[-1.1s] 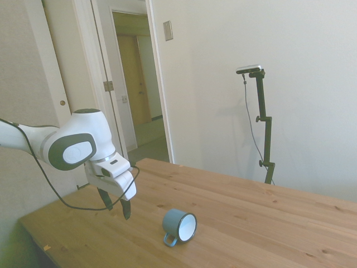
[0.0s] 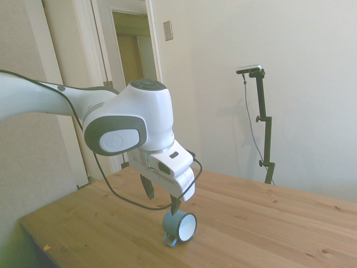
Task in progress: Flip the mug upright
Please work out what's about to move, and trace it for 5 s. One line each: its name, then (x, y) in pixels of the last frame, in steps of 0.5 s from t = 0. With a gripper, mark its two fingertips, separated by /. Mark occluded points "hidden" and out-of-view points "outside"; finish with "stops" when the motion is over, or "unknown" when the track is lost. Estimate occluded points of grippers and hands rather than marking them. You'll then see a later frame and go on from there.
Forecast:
blue enamel mug: (179, 227) (179, 227) (179, 227) (179, 227) (179, 227) (179, 227) (179, 226) (180, 225) (181, 224) (183, 221) (186, 213)
gripper: (173, 212)/(153, 197) (203, 219)/(181, 201) (210, 229)/(188, 211) (196, 229)/(176, 211) (186, 225)/(168, 207) (181, 223)/(165, 205) (182, 223)/(165, 205) (178, 220)/(168, 209) (175, 218)/(171, 213) (175, 210)/(175, 210) (178, 197)/(178, 197)

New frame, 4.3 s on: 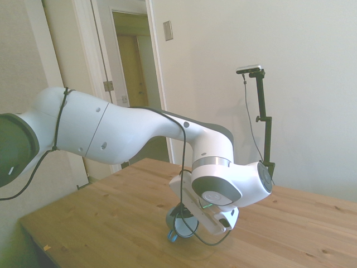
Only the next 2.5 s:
blue enamel mug: (182, 224) (185, 216) (188, 208) (191, 207) (193, 212) (195, 213)
gripper: (173, 215)/(173, 215) (178, 199)/(178, 199) (179, 194)/(179, 194) (180, 202)/(180, 202) (185, 208)/(185, 208) (185, 208)/(185, 208)

